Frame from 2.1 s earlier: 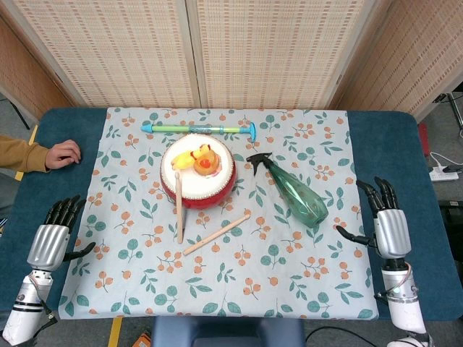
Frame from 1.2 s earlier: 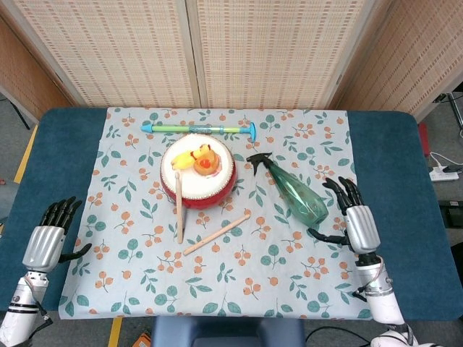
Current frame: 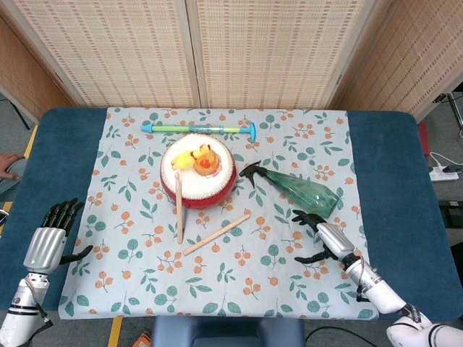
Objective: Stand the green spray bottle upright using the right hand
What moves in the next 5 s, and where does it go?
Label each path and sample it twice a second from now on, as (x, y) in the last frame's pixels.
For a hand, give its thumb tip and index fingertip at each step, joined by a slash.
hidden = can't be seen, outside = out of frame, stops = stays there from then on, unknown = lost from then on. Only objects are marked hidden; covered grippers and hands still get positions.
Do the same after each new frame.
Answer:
green spray bottle: (298, 191) (300, 183) (302, 179) (302, 175) (302, 173) (302, 173) (302, 173) (302, 173) (302, 173) (306, 176) (308, 182)
right robot hand: (294, 259)/(292, 220) (314, 244)/(314, 207) (323, 229)/(326, 193) (330, 218)/(334, 184) (331, 213)/(335, 178) (320, 198)/(319, 161) (288, 176)/(276, 144) (279, 189)/(269, 157) (279, 191)/(270, 163) (276, 190)/(269, 167) (276, 187)/(271, 163)

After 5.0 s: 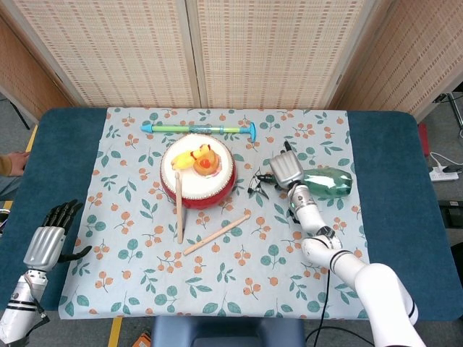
green spray bottle: (308, 182) (304, 184) (317, 184) (322, 184) (326, 183) (330, 181) (331, 179) (329, 177) stops
left robot hand: (91, 247)/(82, 203) (93, 248)/(85, 205) (100, 250)/(94, 207) (102, 251)/(98, 209) stops
right robot hand: (276, 187)/(271, 163) (275, 185)/(277, 159) (311, 189)/(318, 162) (325, 190)/(335, 165) (330, 186)/(341, 165) (338, 179)/(347, 164) (338, 176)/(348, 161) (334, 179)/(348, 155) (329, 183)/(351, 146) (338, 192)/(362, 147) (375, 221)/(396, 174)

